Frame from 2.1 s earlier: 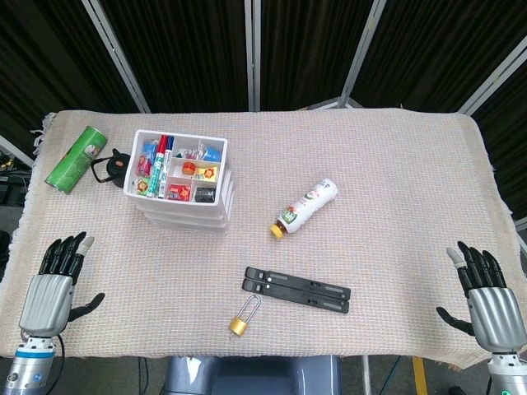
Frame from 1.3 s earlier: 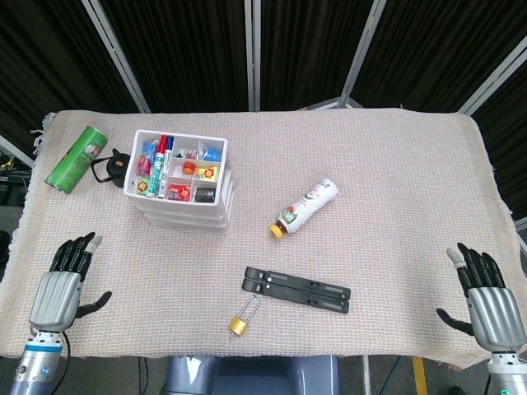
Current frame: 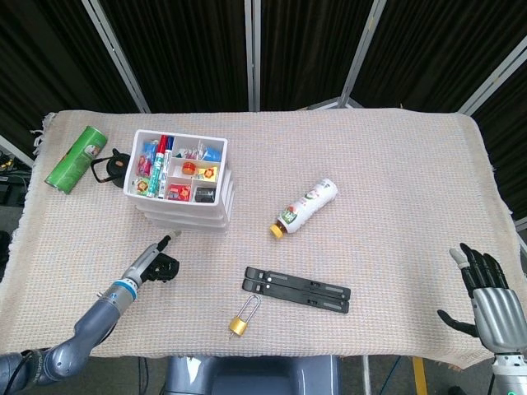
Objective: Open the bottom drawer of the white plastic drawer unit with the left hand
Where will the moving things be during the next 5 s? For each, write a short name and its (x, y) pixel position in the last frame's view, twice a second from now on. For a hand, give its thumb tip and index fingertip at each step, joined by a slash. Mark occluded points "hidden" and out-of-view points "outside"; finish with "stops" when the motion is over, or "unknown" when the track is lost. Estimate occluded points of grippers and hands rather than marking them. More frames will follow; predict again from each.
left robot hand: (174, 270)/(179, 232) (185, 266)/(189, 231) (191, 264)/(194, 228) (193, 263)/(196, 227) (197, 261)/(198, 227) (198, 261)/(201, 229) (198, 263)/(201, 232) (195, 266)/(200, 237) (186, 272)/(201, 251) (174, 267)/(185, 243) (162, 257)/(169, 229)

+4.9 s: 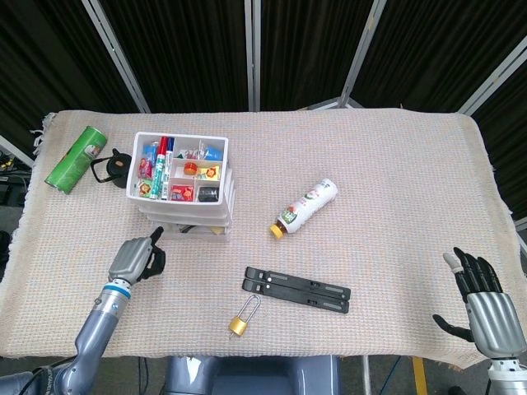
clear plastic drawer: (191, 216) (191, 216) (190, 218) (189, 231) (187, 243) (186, 247) stops
black and silver staple remover: (187, 226) (187, 226) (187, 229) (185, 243) (182, 256) (182, 260) stops
tan eraser block: (217, 228) (217, 228) (216, 231) (213, 245) (211, 259) (211, 263) stops
left robot hand: (161, 258)/(168, 230) (166, 254)/(173, 228) (168, 256)/(178, 236) (166, 268)/(177, 251) (162, 279)/(175, 265) (161, 282)/(173, 268) (157, 278)/(170, 264) (154, 269)/(163, 258) (157, 262)/(161, 253) (167, 261)/(171, 251) (171, 258)/(173, 249)

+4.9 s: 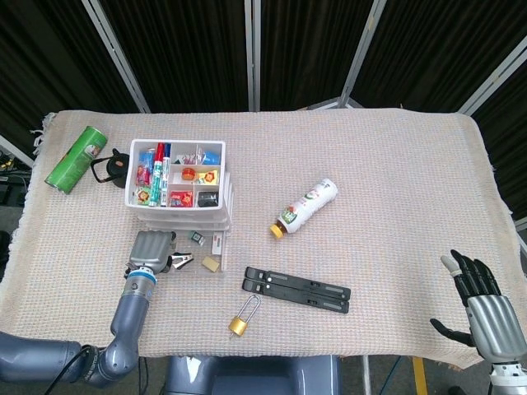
black and silver staple remover: (182, 261) (182, 261) (182, 261) (182, 261) (183, 262) (179, 264) (182, 263) (173, 260) (138, 259) (117, 264) (122, 266)
left robot hand: (170, 258)/(173, 249) (172, 258)/(173, 249) (174, 258)/(174, 249) (176, 259)/(176, 250) (178, 261)/(177, 251) (176, 265)/(179, 255) (179, 264)/(182, 253) (168, 261)/(172, 249) (132, 260)/(136, 249) (122, 260)/(121, 249) (116, 269)/(114, 225)

